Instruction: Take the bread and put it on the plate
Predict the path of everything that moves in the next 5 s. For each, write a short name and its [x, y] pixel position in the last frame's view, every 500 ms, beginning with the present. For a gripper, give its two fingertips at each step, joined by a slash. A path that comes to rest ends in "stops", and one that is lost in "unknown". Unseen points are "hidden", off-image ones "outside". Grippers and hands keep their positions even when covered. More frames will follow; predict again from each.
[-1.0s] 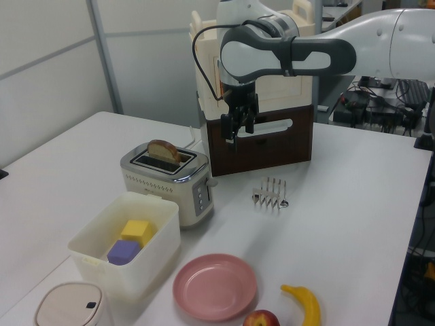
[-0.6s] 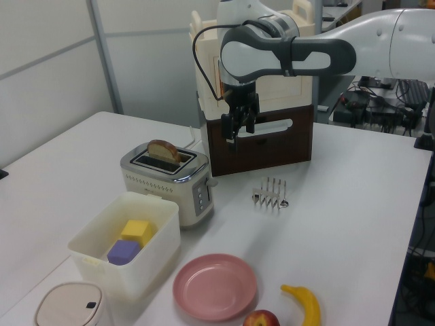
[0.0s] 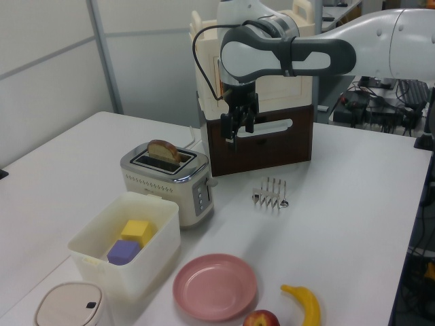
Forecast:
slice of bread: [165, 162] [165, 162] [165, 162] [165, 162] [165, 162] [165, 162] [164, 162] [165, 161] [166, 156] [164, 133] [164, 119]
gripper: [249, 133]/[233, 149] [232, 130]/[214, 145] [211, 132]/[190, 143] [190, 136]/[167, 145] [176, 137]/[152, 145] [174, 143]/[154, 150] [167, 146]/[161, 148] [166, 146]/[164, 146] [166, 139]/[164, 140] [162, 115]/[160, 115] [162, 96]/[160, 96]

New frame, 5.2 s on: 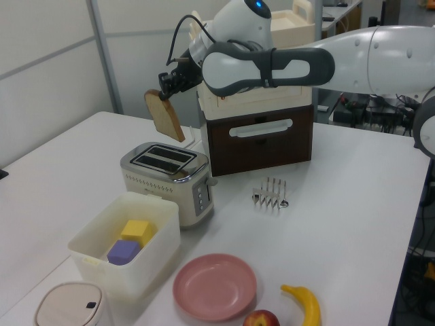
slice of bread: [164, 115] [177, 132] [191, 147] [200, 151] [206, 167] [213, 178] [224, 211] [229, 237] [227, 252] [220, 276] [215, 292]
gripper: [163, 97]/[162, 97] [173, 110]/[171, 110] [187, 128]/[185, 129] [195, 137]/[193, 138] [197, 136]/[196, 137] [203, 151]/[202, 152] [211, 187]/[210, 188] [215, 220]/[214, 221] [211, 237]/[210, 239] [207, 242]/[203, 252] [202, 223]/[191, 246]

